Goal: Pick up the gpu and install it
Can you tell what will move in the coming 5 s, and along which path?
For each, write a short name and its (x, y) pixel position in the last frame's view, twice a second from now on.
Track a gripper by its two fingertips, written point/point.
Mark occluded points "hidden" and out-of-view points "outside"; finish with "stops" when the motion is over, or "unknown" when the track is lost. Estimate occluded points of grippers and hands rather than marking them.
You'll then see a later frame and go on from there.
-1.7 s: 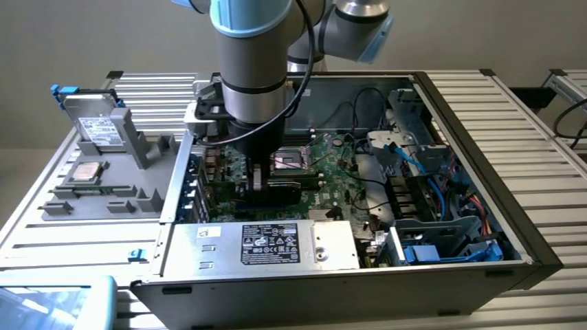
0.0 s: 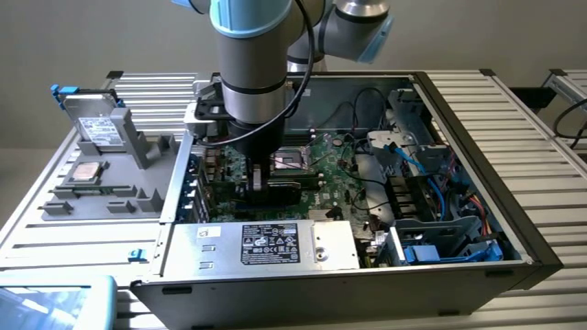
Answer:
gripper: (260, 191)/(260, 199) (260, 191)/(260, 199) (260, 191)/(260, 199) (260, 191)/(259, 199) (260, 191)/(259, 199) (260, 191)/(259, 199) (259, 190)/(259, 200) (259, 186)/(259, 202) (259, 179)/(259, 195) (258, 171)/(258, 186) (258, 166)/(257, 182)

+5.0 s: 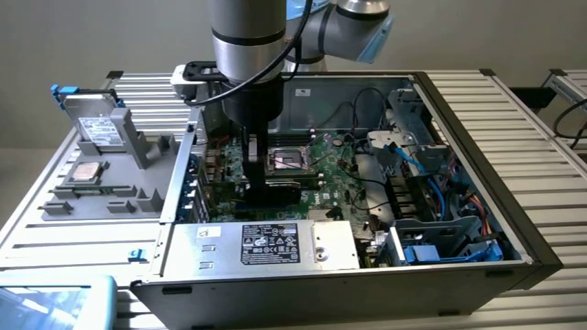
gripper: (258, 166)/(257, 182) (258, 166)/(257, 181) (258, 166)/(257, 181) (258, 168)/(257, 179) (258, 174)/(258, 174) (252, 175)/(252, 176) (251, 179)/(251, 179) stops

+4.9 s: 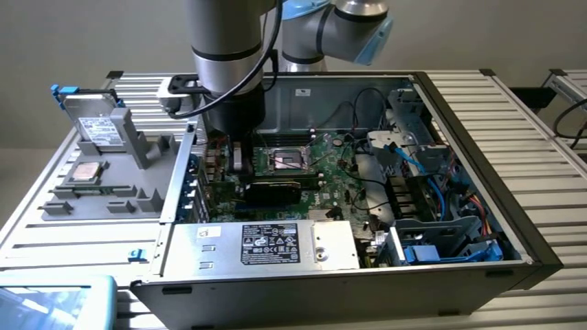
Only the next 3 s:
gripper: (247, 178)/(247, 179) (247, 179)/(247, 180) (247, 182)/(247, 182) (247, 180)/(247, 181) (253, 175)/(253, 176) (261, 176)/(261, 177) (262, 180)/(262, 181)

